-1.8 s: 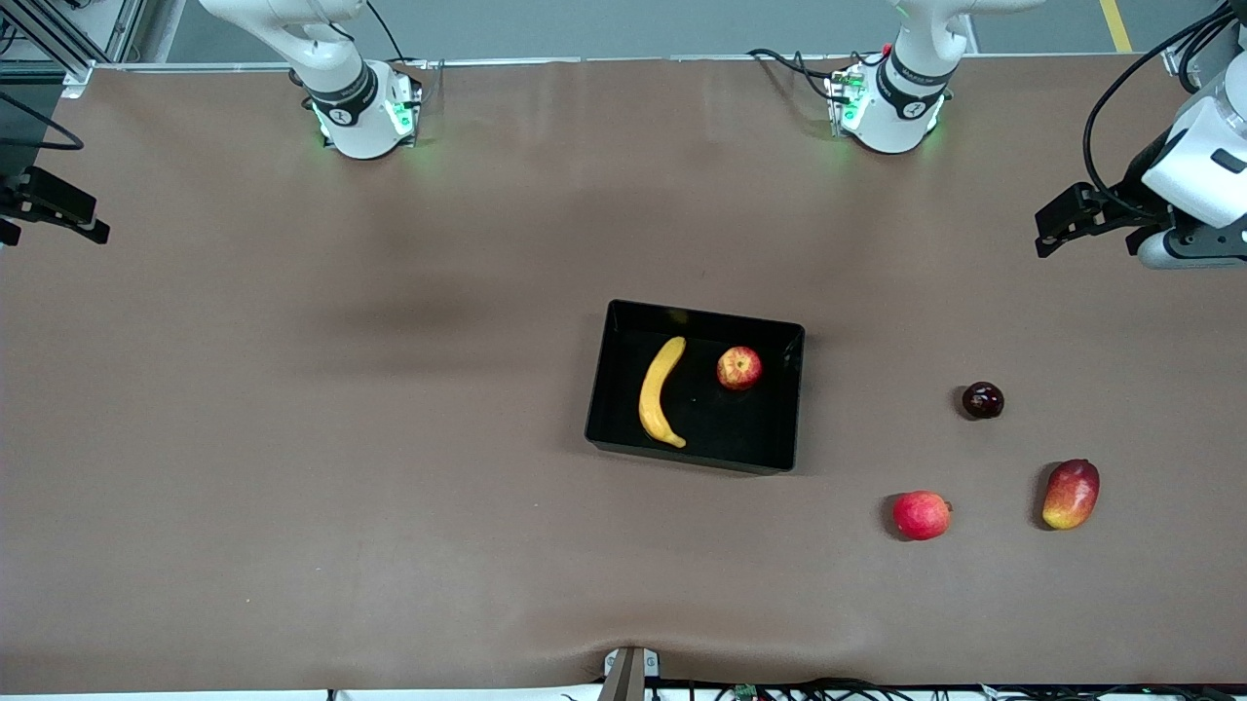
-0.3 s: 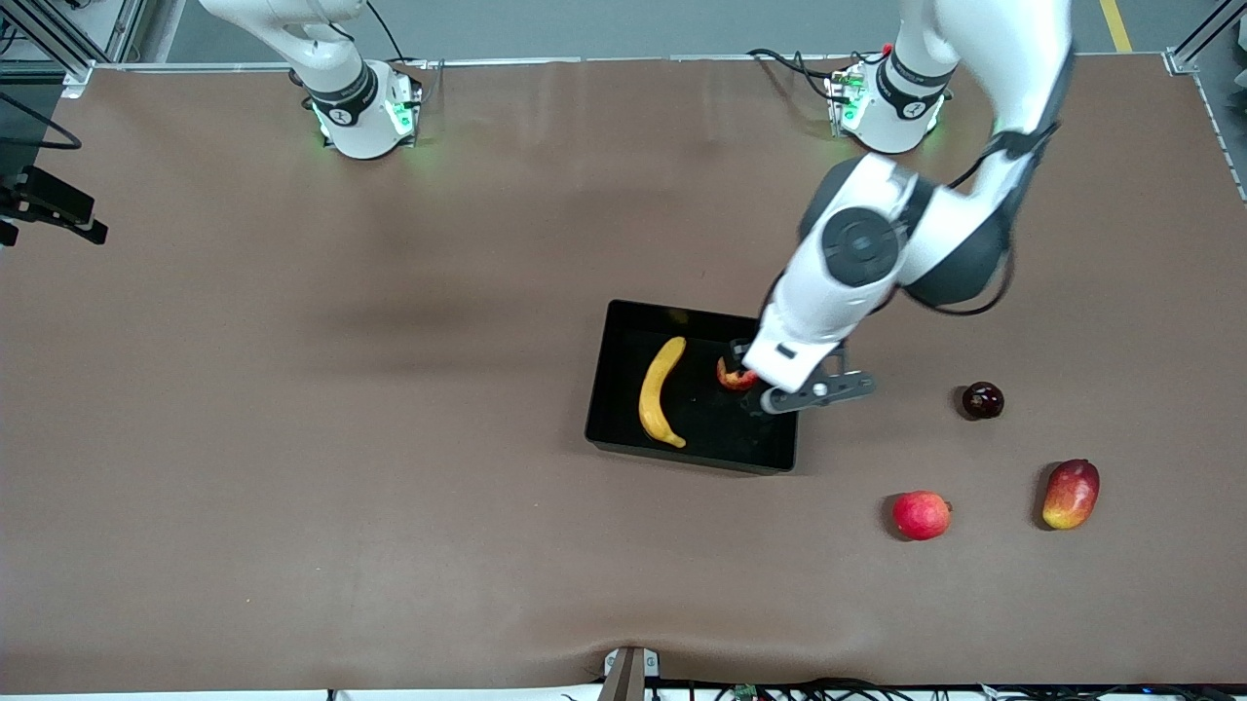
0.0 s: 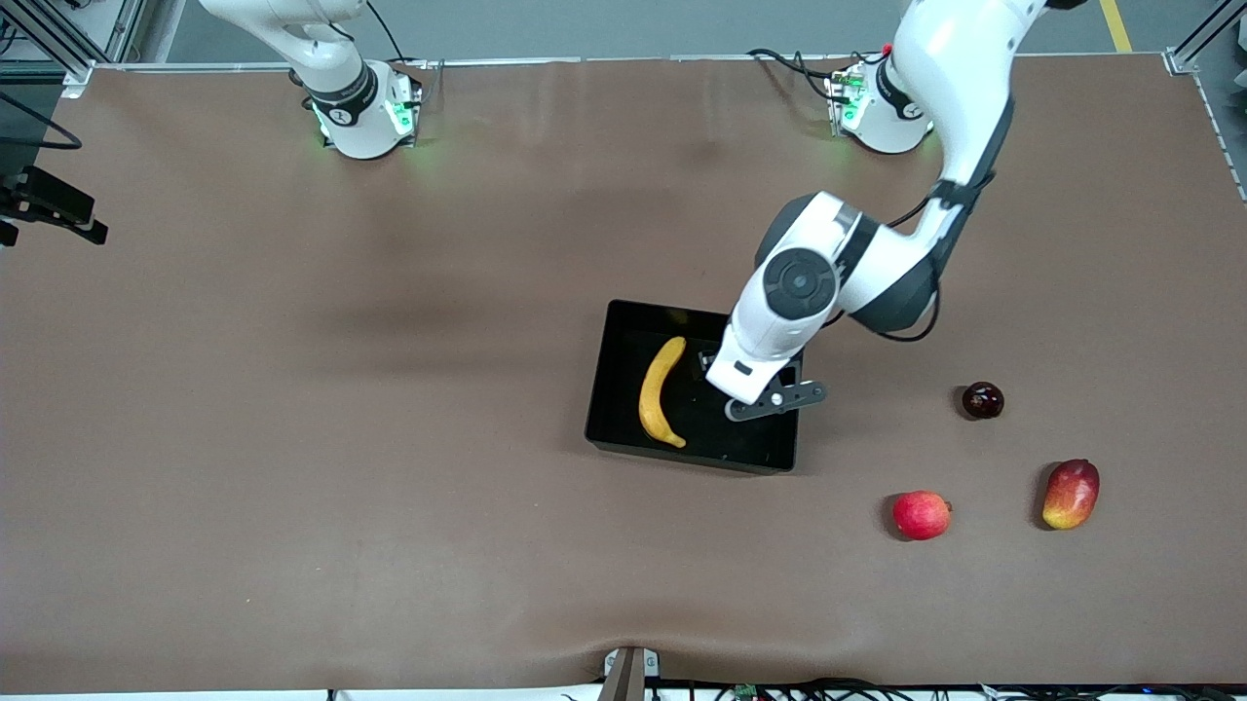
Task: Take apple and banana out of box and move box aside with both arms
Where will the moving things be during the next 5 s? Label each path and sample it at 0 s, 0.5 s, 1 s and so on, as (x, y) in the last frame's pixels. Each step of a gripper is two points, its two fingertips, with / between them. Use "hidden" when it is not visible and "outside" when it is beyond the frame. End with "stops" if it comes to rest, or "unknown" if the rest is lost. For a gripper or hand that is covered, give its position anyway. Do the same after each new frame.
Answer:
robot's left gripper: (710, 375)/(764, 363) (711, 373)/(763, 361) (718, 370)/(768, 358) (717, 376)/(753, 367) (783, 402)/(824, 390) (912, 433)/(954, 425) (1012, 449)/(1054, 446) (1031, 447)/(1070, 446) (1018, 441)/(1069, 441) (1032, 441)/(1092, 445) (915, 420)/(978, 431)

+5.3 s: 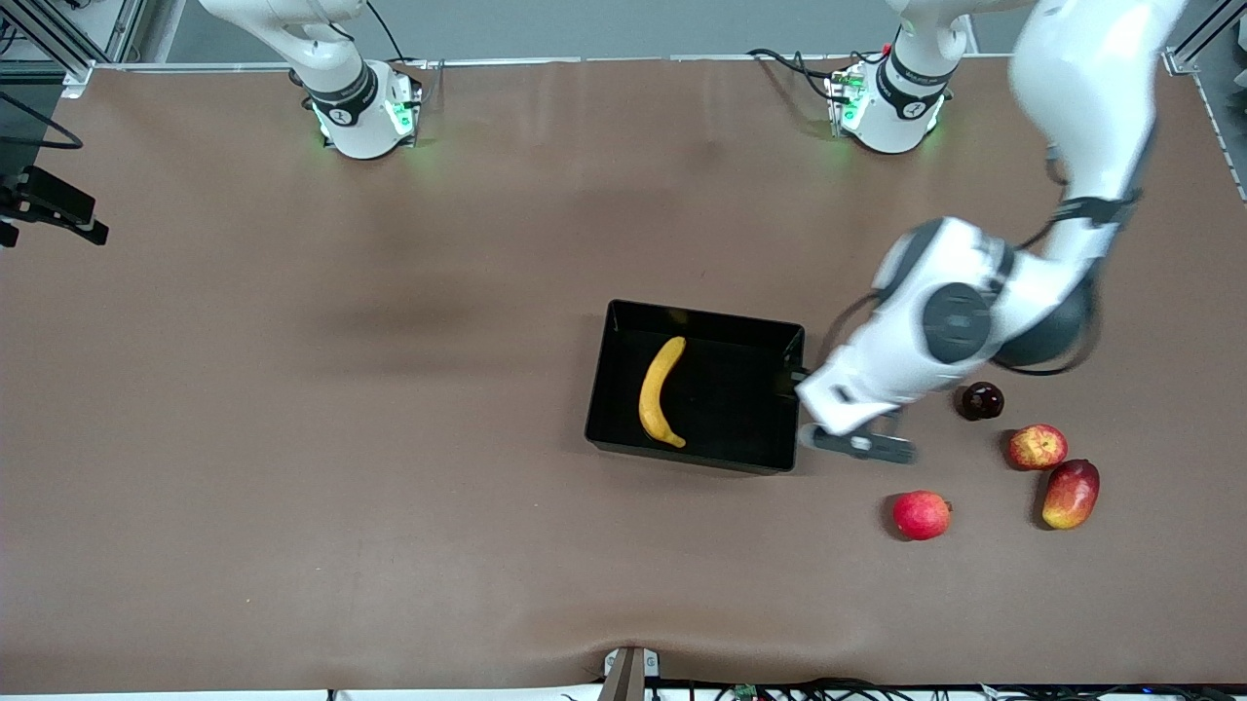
yellow banana: (659, 391) (659, 391) (659, 391) (661, 396) (671, 404) (700, 414) (840, 441) (920, 433) (945, 418) (954, 429) (961, 441)
black box: (696, 386) (696, 386) (696, 386) (696, 386) (695, 387) (694, 391) (694, 391) (694, 391) (694, 391) (673, 393) (650, 394)
robot's left gripper: (784, 397)/(845, 408) (699, 406)/(753, 415) (646, 395)/(697, 405) (636, 397)/(680, 407) (650, 410)/(669, 414) (675, 406)/(697, 410) (816, 458)/(839, 455) (909, 460)/(929, 452) (934, 439)/(953, 432) (938, 447)/(957, 439) (956, 466)/(974, 457)
robot's right gripper: (18, 240)/(103, 238) (18, 240)/(103, 238) (18, 240)/(103, 238) (21, 241)/(105, 239) (22, 242)/(106, 240) (63, 275)/(139, 274) (139, 297)/(207, 294) (322, 323)/(383, 324) (499, 343)/(555, 347) (588, 354)/(630, 361) (611, 369)/(615, 370)

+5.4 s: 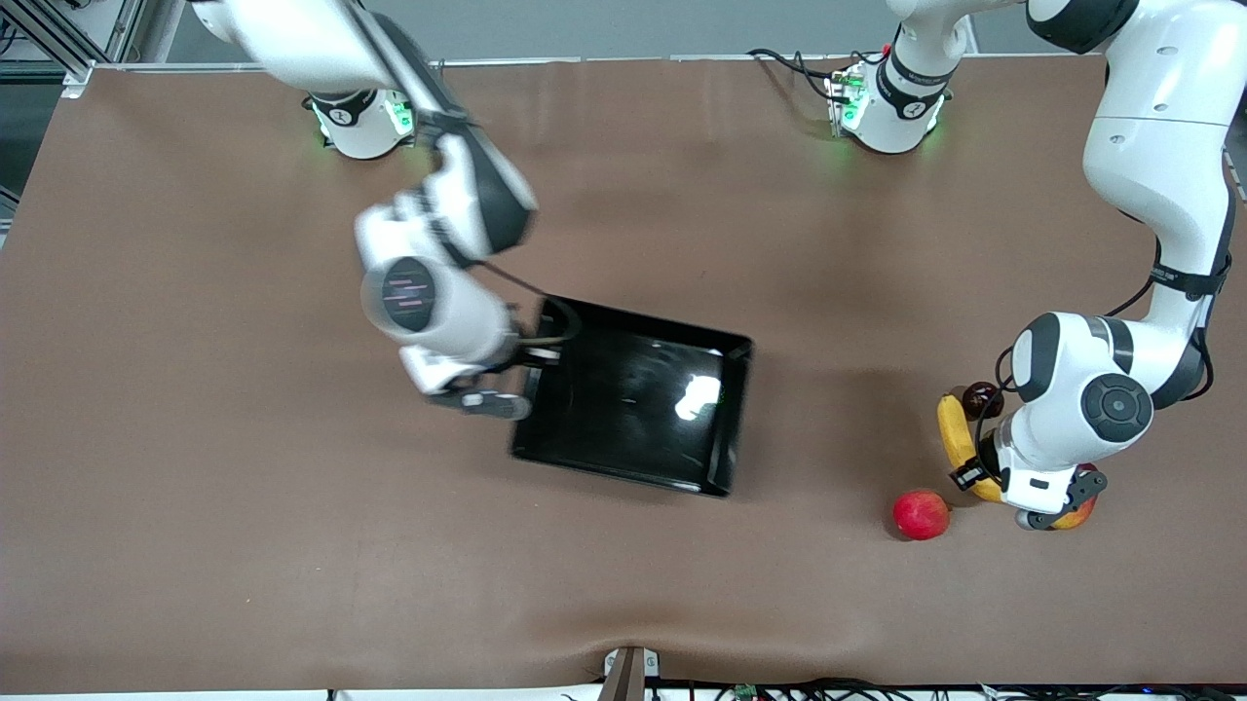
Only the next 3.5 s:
black box: (631, 395) (425, 393) (277, 399) stops
robot's left gripper: (958, 478)/(975, 467) (964, 491)/(980, 480) (965, 505)/(989, 489) (985, 511)/(1033, 484) (1035, 473)/(1097, 449) (1079, 391)/(1154, 369) (1079, 323)/(1165, 313) (1047, 278)/(1132, 273)
robot's right gripper: (529, 360)/(532, 361) (316, 371)/(319, 372) (172, 388)/(176, 387) (171, 390)/(175, 389) (126, 413)/(158, 409) (42, 452)/(114, 434) (47, 339)/(122, 336) (20, 234)/(102, 234)

